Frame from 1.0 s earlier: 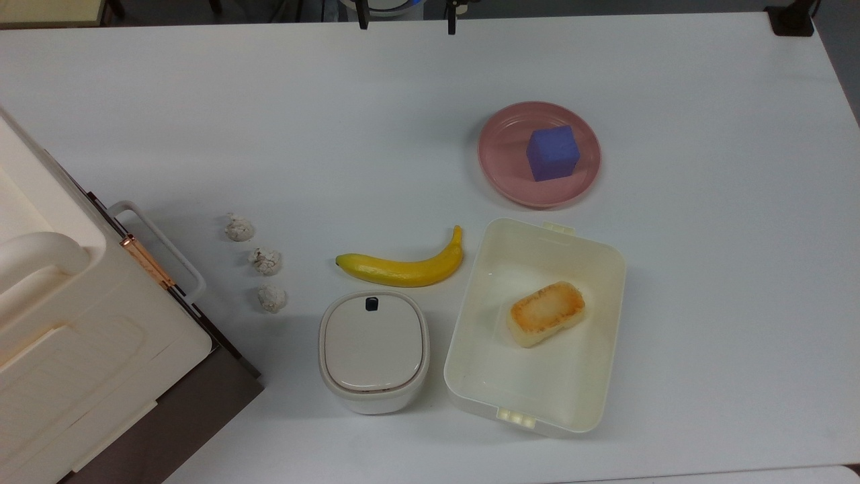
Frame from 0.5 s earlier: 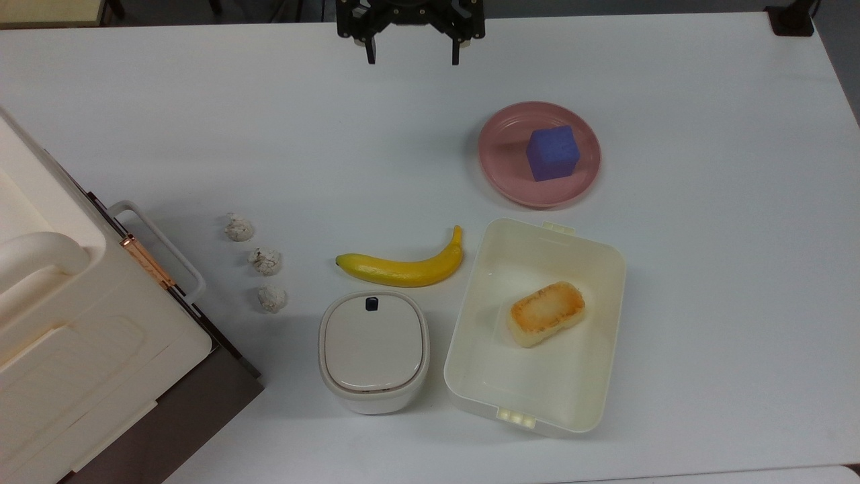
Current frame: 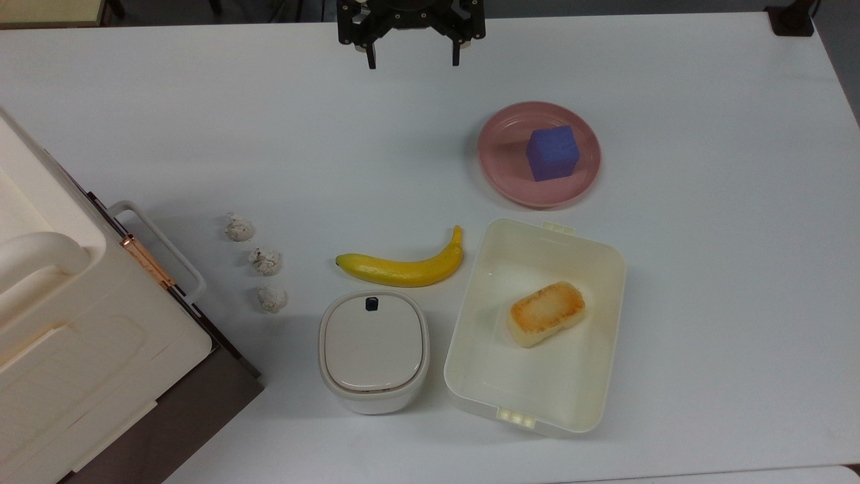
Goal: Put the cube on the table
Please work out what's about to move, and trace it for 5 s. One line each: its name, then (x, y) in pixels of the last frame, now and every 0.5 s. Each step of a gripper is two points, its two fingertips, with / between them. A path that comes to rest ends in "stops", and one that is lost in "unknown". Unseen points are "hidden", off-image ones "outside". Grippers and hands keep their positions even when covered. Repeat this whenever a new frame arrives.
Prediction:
purple cube: (552, 153) (552, 153) (552, 153) (552, 153) (552, 153) (552, 153) (547, 153) (535, 152) (469, 158) (406, 175) (357, 182)
gripper: (376, 62)/(451, 60) (371, 62)/(446, 60) (367, 64)/(441, 61) (436, 105)/(504, 94) (508, 131)/(564, 114) (539, 144)/(589, 127) (540, 162)/(584, 149) (532, 160)/(563, 152) (448, 161)/(484, 158) (391, 179)/(426, 177) (326, 185)/(384, 184)

